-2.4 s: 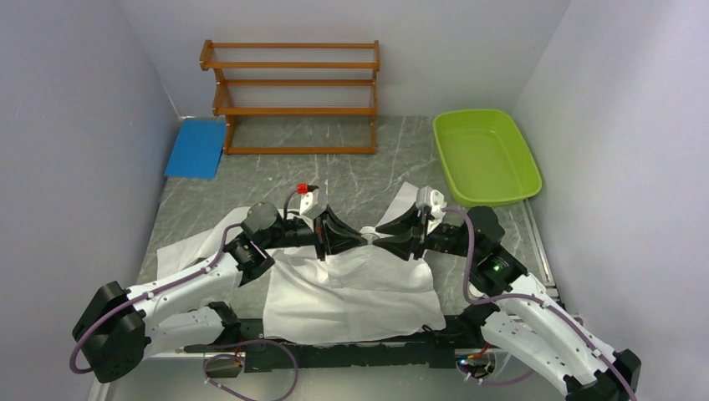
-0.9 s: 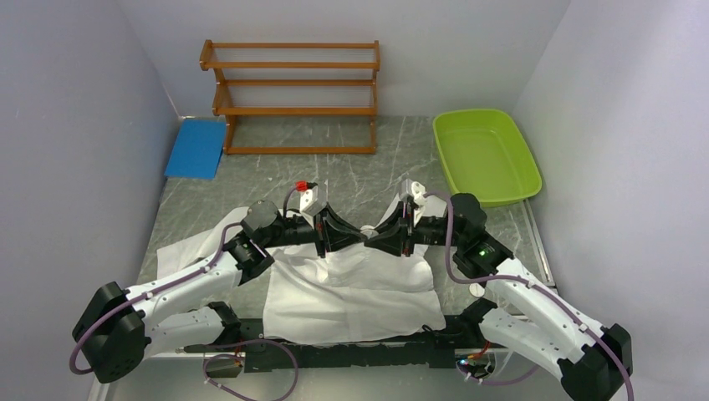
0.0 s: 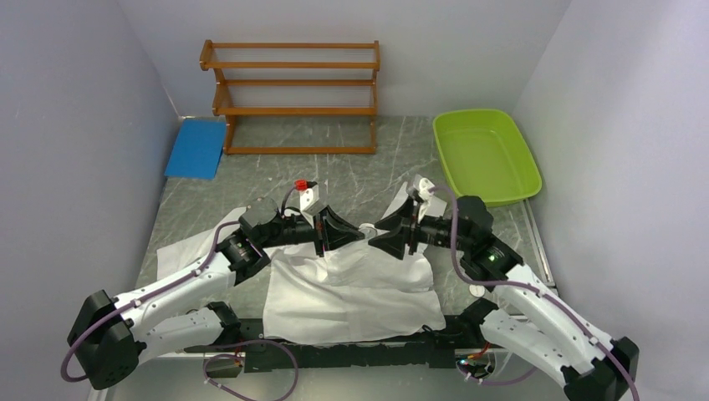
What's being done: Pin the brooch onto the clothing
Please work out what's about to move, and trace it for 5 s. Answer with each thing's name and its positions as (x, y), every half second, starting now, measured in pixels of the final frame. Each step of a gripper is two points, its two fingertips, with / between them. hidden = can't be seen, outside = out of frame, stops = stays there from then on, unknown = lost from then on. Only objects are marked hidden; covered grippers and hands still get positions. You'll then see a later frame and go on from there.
robot's right gripper: (369, 240)/(374, 225) (369, 242)/(371, 228) (368, 247)/(369, 233) (368, 241)/(368, 237) (367, 242)/(368, 234) (368, 247)/(370, 232) (365, 244)/(366, 235) (364, 241)/(365, 238) (361, 237)/(361, 235) stops

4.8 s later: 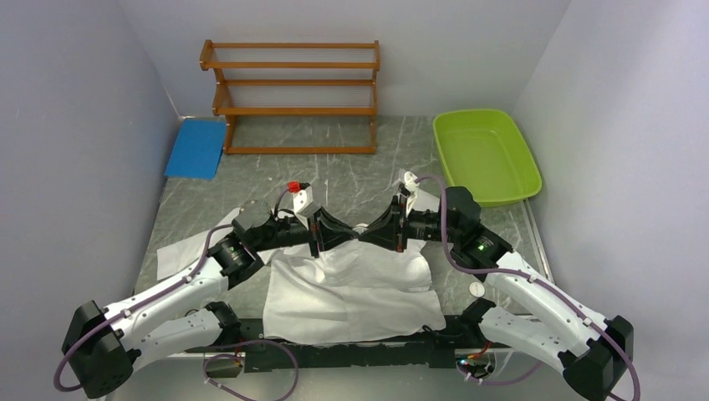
white shirt: (331, 278) (331, 278) (329, 277) (327, 277) (326, 277) (326, 277) (326, 277) (327, 277) (327, 276) (330, 259) (332, 242)
gold brooch: (360, 229) (360, 230) (355, 229) (357, 253) (355, 266) (352, 268) (352, 268) (352, 268) (352, 252) (338, 217) (340, 193)
robot's left gripper: (358, 233)/(358, 233) (357, 235)/(357, 235) (351, 231)/(351, 232) (356, 248)/(356, 249) (352, 237)/(345, 254) (318, 214)/(340, 246) (301, 191)/(330, 205) (324, 225)/(342, 227) (315, 217)/(315, 217) (263, 163)/(263, 163) (254, 139)/(254, 139)
robot's right gripper: (360, 234)/(360, 232) (360, 235)/(361, 234) (369, 234)/(382, 206) (377, 215)/(399, 207) (378, 219)/(402, 216) (381, 221)/(407, 223) (379, 227)/(404, 227) (380, 240)/(399, 239) (390, 226)/(390, 226) (404, 180)/(405, 180) (432, 131)/(432, 131)

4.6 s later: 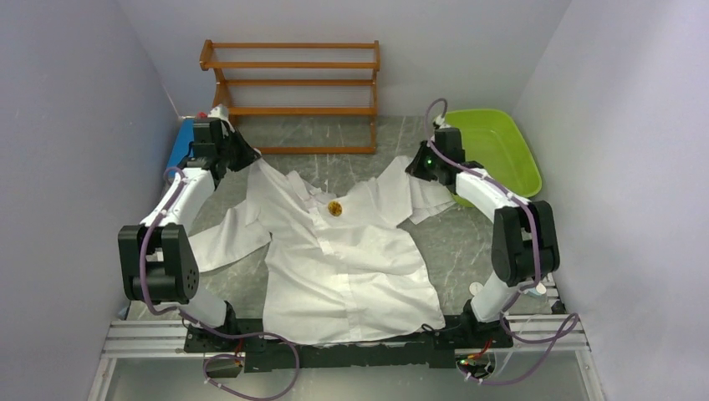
white shirt: (331, 255) (332, 239) (332, 226) (332, 226) (332, 227) (331, 228) (328, 233) stops
gold brooch: (335, 208) (341, 189) (347, 173) (347, 173) (347, 173) (347, 174) (350, 180) (351, 184) hidden hidden (351, 184)
robot's left gripper: (258, 156)/(258, 156) (253, 136)/(253, 136) (245, 143)/(266, 132) (254, 221)/(274, 204) (256, 276)/(274, 260) (268, 276)/(268, 276) (257, 272)/(257, 272) (241, 267)/(264, 245) (310, 245)/(330, 233) (398, 234)/(417, 238) (447, 264)/(452, 280)
robot's right gripper: (407, 170)/(408, 170) (436, 125)/(436, 126) (435, 113)/(448, 124) (415, 191)/(431, 200) (409, 246)/(419, 251) (407, 258)/(411, 261) (411, 275)/(417, 279) (414, 259)/(425, 264) (403, 207)/(414, 211) (383, 191)/(392, 188) (380, 204)/(386, 196)

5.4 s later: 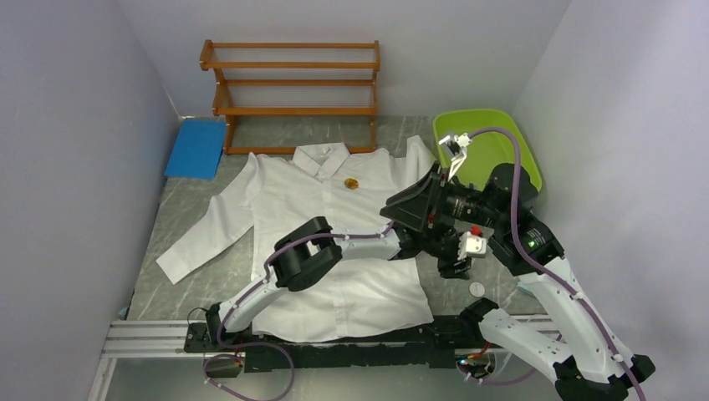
round white-backed brooch: (476, 289) hidden hidden (464, 286) (446, 282) (427, 278) hidden hidden hidden hidden hidden
robot's left gripper: (470, 262)/(469, 279) (483, 282)/(478, 295) (483, 290)/(482, 294) (467, 282)/(467, 284) (433, 270)/(433, 274) (433, 251)/(439, 267) (428, 272)/(425, 286) (433, 284)/(428, 292) (430, 278)/(427, 284) stops
robot's right gripper: (381, 209)/(387, 200) (380, 209)/(386, 201) (379, 209)/(385, 201) (378, 210)/(384, 202) (391, 192)/(403, 182) (389, 191)/(402, 181) (388, 192)/(401, 183) stops

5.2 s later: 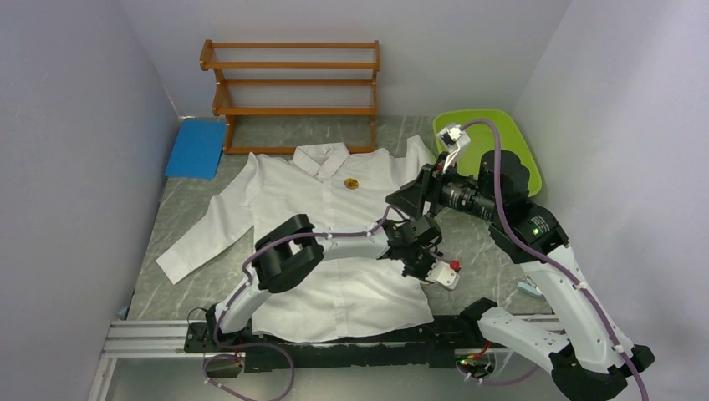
round white-backed brooch: hidden hidden (370, 227) (320, 217) (313, 224) (315, 229) (318, 231) (317, 230) (317, 229) (321, 220) (325, 212)
robot's left gripper: (429, 280)/(429, 280) (434, 252)/(434, 252) (374, 224)/(374, 224) (317, 208)/(317, 208) (311, 220)/(311, 220) (314, 219)/(314, 219) (305, 223)/(314, 223) (289, 229)/(303, 224) (307, 230)/(314, 224) (312, 231)/(316, 228) (307, 227)/(313, 224)
robot's right gripper: (387, 197)/(400, 188) (389, 196)/(406, 185) (380, 201)/(402, 193) (345, 225)/(362, 222) (320, 225)/(331, 220) (317, 227)/(326, 223) (318, 224)/(331, 219) (319, 227)/(328, 227) (318, 227)/(325, 228) stops

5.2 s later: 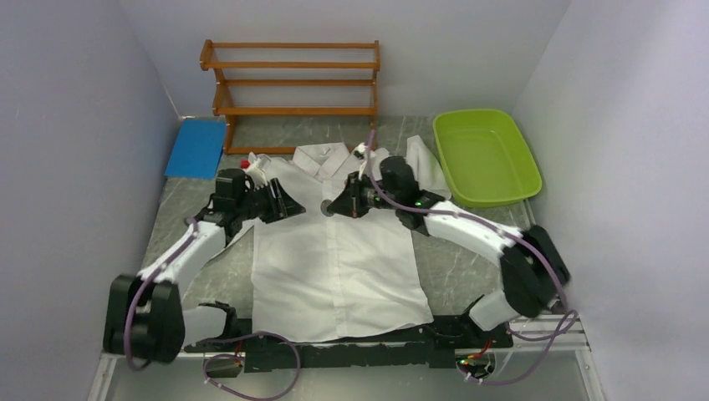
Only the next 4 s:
round white-backed brooch: (327, 207) (336, 219) (346, 231) (348, 230) (351, 225) (353, 220) (340, 221) (320, 222) (319, 225)
robot's left gripper: (296, 212)/(304, 209) (270, 196)/(284, 196) (283, 203)/(295, 198) (310, 200)/(315, 194) (340, 220)/(343, 218) (349, 217)/(349, 217) (334, 216)/(334, 216) (311, 219)/(311, 219) (315, 225)/(315, 225)
robot's right gripper: (329, 208)/(329, 208) (362, 205)/(363, 204) (353, 239)/(353, 238) (345, 234)/(345, 233) (351, 220)/(351, 220) (352, 220)/(352, 220) (348, 231)/(357, 208) (362, 201)/(393, 178) (332, 238)/(345, 212)

